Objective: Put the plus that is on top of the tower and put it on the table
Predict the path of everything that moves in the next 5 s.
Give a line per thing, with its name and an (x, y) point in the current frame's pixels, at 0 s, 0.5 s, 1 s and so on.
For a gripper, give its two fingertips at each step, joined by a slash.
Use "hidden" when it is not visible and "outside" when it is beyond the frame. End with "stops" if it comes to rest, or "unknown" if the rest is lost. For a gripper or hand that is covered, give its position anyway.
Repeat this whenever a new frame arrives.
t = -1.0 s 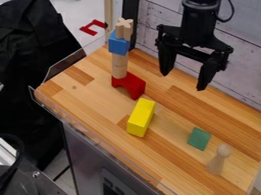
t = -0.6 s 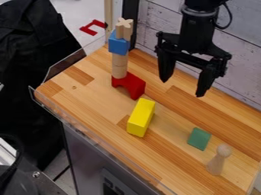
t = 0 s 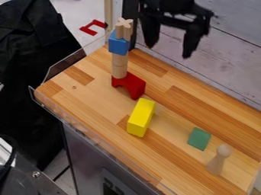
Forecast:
wooden plus-shaped block: (124, 29) (124, 29) (124, 29) (124, 29) (124, 29) (133, 33) (149, 40) (165, 47) (174, 70) (181, 97) (185, 114)
black robot gripper: (150, 47)/(186, 57) (137, 21)/(173, 29) (118, 12)/(154, 19) (110, 16)/(145, 22) (112, 24)/(145, 29) (124, 29)/(153, 35) (141, 35)/(164, 41) (158, 41)/(176, 48) (168, 64)/(184, 72) (176, 92)/(191, 99) (180, 103)/(197, 112)

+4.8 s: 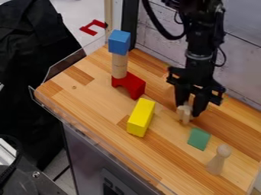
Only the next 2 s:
wooden plus-shaped block: (186, 113) (184, 115) (183, 117) stops
black robot gripper: (181, 108)/(195, 116) (178, 95)/(199, 106) (176, 83)/(202, 96) (164, 66)/(194, 80) (150, 49)/(180, 62)

